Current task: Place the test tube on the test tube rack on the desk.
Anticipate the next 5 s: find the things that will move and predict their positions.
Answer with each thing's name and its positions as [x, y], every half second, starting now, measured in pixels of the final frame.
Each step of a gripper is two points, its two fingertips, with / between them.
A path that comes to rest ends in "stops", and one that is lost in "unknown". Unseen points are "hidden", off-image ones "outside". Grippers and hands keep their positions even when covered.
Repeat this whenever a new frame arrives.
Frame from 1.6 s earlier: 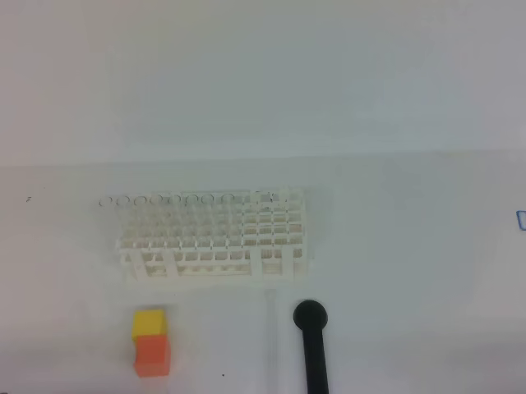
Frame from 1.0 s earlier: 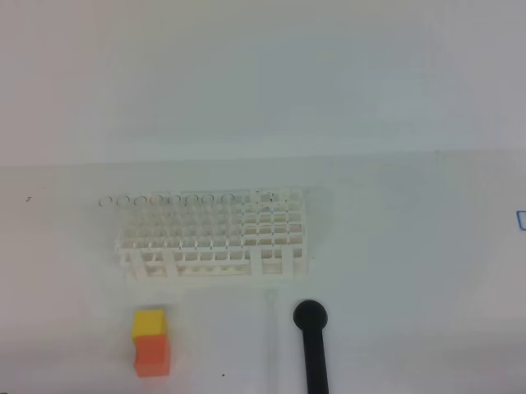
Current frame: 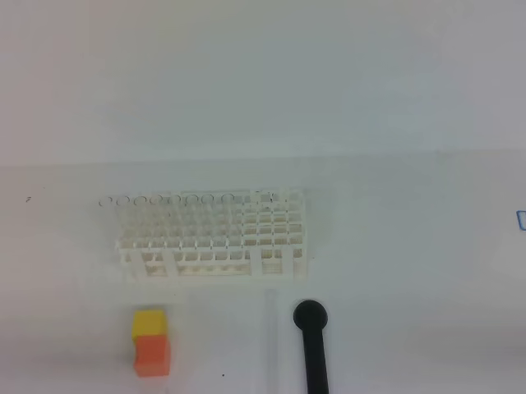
left gripper: outside outside outside outside outside [237, 351]/[210, 332] [258, 358]/[224, 346] [279, 365]/[238, 360] [289, 374]/[251, 373] [283, 383]/[260, 381] [274, 352]/[261, 349]

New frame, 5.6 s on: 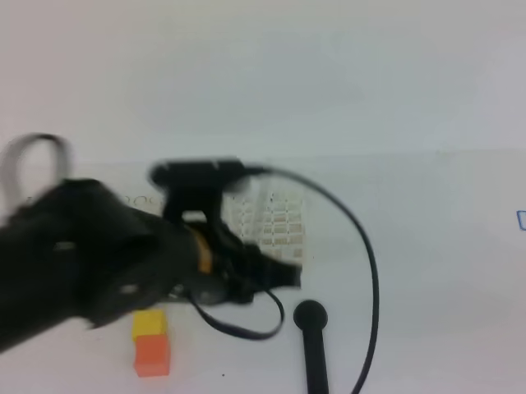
clear glass test tube: [260, 212] [261, 141] [272, 182] [265, 184] [273, 190] [276, 191] [278, 183] [292, 149] [313, 113] [335, 85] [326, 92]
left gripper: [260, 256]/[248, 246] [284, 235]/[261, 219] [309, 264]/[287, 246] [306, 261]/[284, 243] [309, 266]/[288, 248] [309, 268]/[288, 250] [294, 270]/[273, 253] [221, 283]/[205, 269] [146, 310]/[133, 298] [98, 338]/[87, 328] outside
right gripper: outside outside [464, 171]/[480, 126] [278, 145]/[307, 97] [235, 151]/[259, 108] [238, 154]/[255, 121] [246, 146]/[259, 124] [262, 104]/[277, 86] [286, 63]/[304, 48] [311, 35]/[331, 22] [303, 43]/[324, 31]

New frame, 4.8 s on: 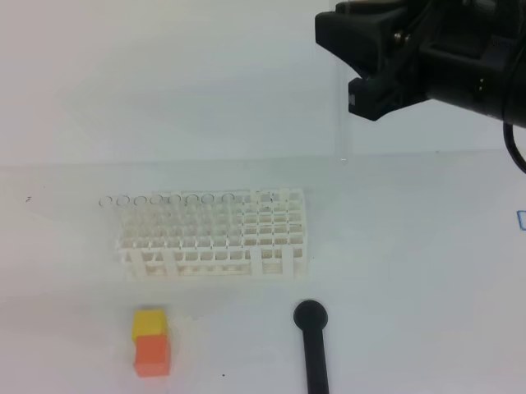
clear glass test tube: [342, 79] [302, 112] [263, 144] [234, 172] [245, 181] [239, 196] [238, 202] [241, 206] [245, 205] [250, 206] [253, 211]
right gripper: [318, 29]/[339, 16] [281, 66]/[301, 54] [245, 103]/[263, 93] [219, 134]/[237, 126] [231, 144]/[250, 138] [225, 161]/[244, 154] [225, 169]/[243, 163] [229, 173]/[247, 167] [233, 171]/[250, 166] [238, 172]/[256, 167] [242, 179]/[259, 174]

